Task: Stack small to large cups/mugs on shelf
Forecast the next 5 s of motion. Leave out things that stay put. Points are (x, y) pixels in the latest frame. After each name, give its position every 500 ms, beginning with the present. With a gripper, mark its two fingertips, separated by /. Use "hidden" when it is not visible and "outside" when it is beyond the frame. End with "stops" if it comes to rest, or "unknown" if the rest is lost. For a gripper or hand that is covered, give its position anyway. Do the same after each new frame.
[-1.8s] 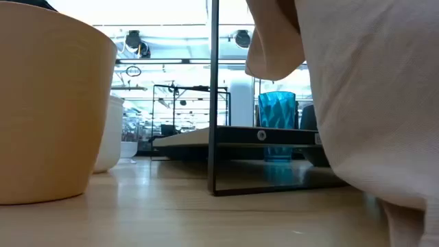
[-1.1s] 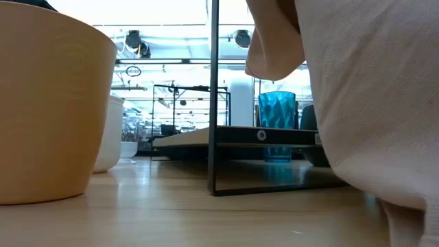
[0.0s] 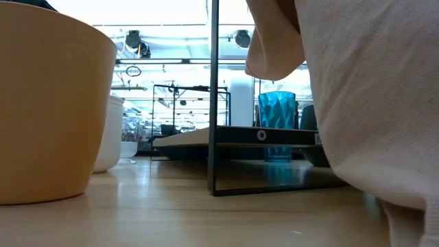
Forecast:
left gripper: (69, 25)/(58, 21) (97, 10)/(91, 15) (55, 16)/(49, 15) (53, 15)/(47, 14) (57, 16)/(51, 15) (82, 7)/(91, 7) (106, 1)/(127, 0) (118, 6)/(142, 0) (124, 7)/(148, 0) stops

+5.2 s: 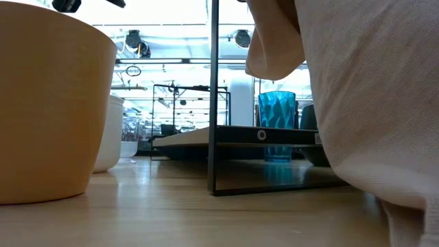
blue translucent cup: (277, 126) (277, 126) (278, 126) (279, 115) (285, 89) (290, 63) (292, 56) (291, 63) (299, 63) stops
right gripper: outside (287, 85)/(284, 82) (283, 98)/(286, 103) (283, 86)/(285, 90) (288, 57)/(290, 61) (293, 27)/(296, 32) outside outside outside outside outside

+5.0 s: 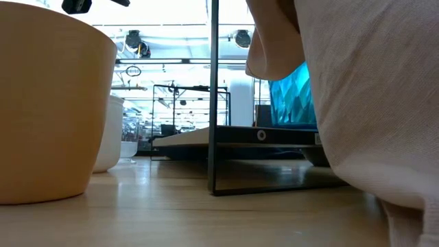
blue translucent cup: (299, 64) (296, 64) (296, 64) (294, 63) (273, 60) (280, 62) (278, 60) (263, 43) (225, 2) hidden hidden

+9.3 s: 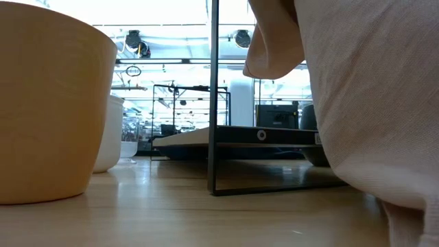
blue translucent cup: hidden hidden hidden hidden hidden hidden hidden hidden (204, 0) (212, 7) (218, 21)
left gripper: outside outside outside outside outside outside outside outside (189, 3)/(218, 0) (191, 27)/(224, 0) (196, 47)/(232, 14)

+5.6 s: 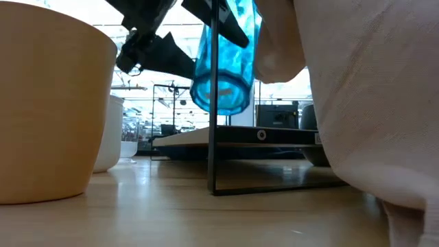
blue translucent cup: (228, 48) (237, 59) (237, 60) (237, 60) (240, 59) (243, 56) (244, 56) stops
black metal and wood shelf: (254, 110) (262, 110) (263, 110) (264, 110) stops
left gripper: (205, 78)/(247, 45) (211, 93)/(255, 62) (211, 93)/(255, 66) (212, 92)/(254, 69) (214, 92)/(257, 69) (215, 97)/(258, 71) (209, 86)/(249, 52) (203, 74)/(239, 33) (198, 62)/(230, 14) outside outside

